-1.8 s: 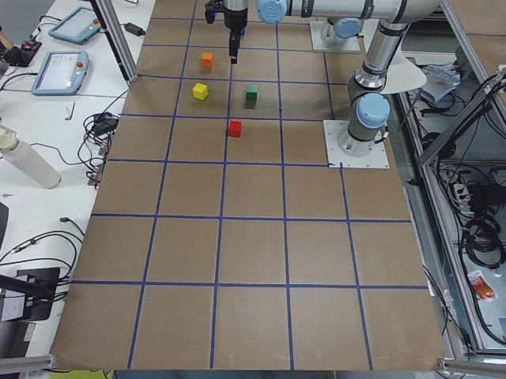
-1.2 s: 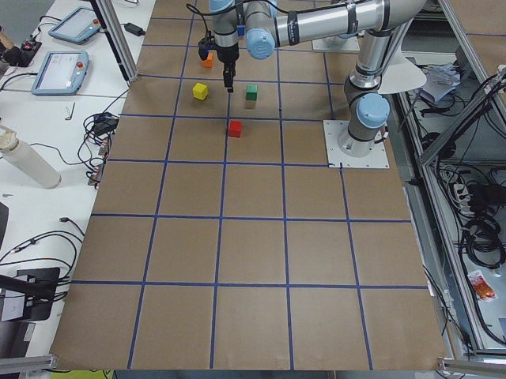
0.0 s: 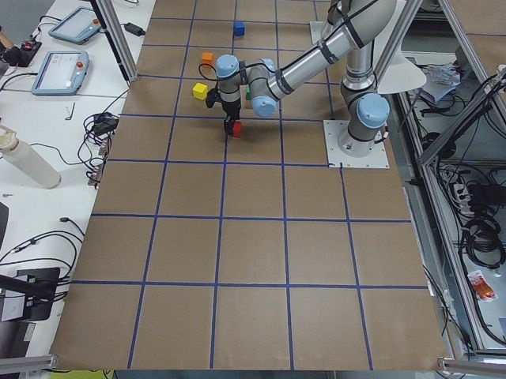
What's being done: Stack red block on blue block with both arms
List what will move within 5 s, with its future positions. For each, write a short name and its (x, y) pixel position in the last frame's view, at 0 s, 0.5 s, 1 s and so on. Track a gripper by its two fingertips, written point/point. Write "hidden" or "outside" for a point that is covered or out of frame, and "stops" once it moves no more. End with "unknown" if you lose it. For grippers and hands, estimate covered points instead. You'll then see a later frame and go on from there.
red block: (235, 129) (232, 109) (229, 90) (226, 76) stops
robot's left gripper: (232, 134)/(238, 119) (230, 133)/(233, 124) (223, 106)/(225, 98) (228, 73)/(229, 66) (228, 75)/(229, 67) (227, 79)/(228, 70) (222, 73)/(224, 59) (228, 72)/(232, 58) (239, 62)/(242, 47) (229, 62)/(233, 47) (229, 62)/(233, 47)
robot's right gripper: outside outside outside outside outside outside outside outside outside (229, 22)/(229, 11) (224, 44)/(225, 34)

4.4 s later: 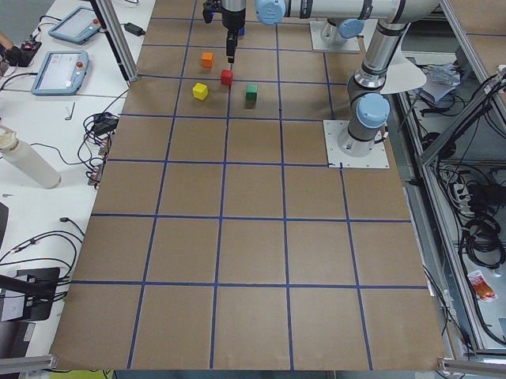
red block: (227, 77) (227, 77) (227, 77) (227, 77) (227, 78) (227, 77) (226, 60) hidden hidden hidden hidden
robot's right gripper: (230, 17)/(230, 6) (224, 40)/(225, 30) (223, 61)/(226, 51) (226, 76)/(229, 65) (228, 81)/(230, 70) (229, 81)/(231, 75) (228, 67)/(230, 61) (232, 33)/(234, 27) (241, 18)/(241, 13) stops

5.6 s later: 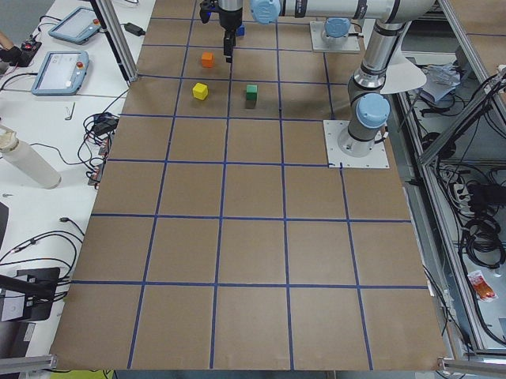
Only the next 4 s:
robot's right gripper: (242, 19)/(239, 14) (240, 21)/(238, 15) (241, 21)/(239, 16) (242, 21)/(240, 15) (244, 19)/(241, 12) (249, 12)/(246, 3) outside outside outside

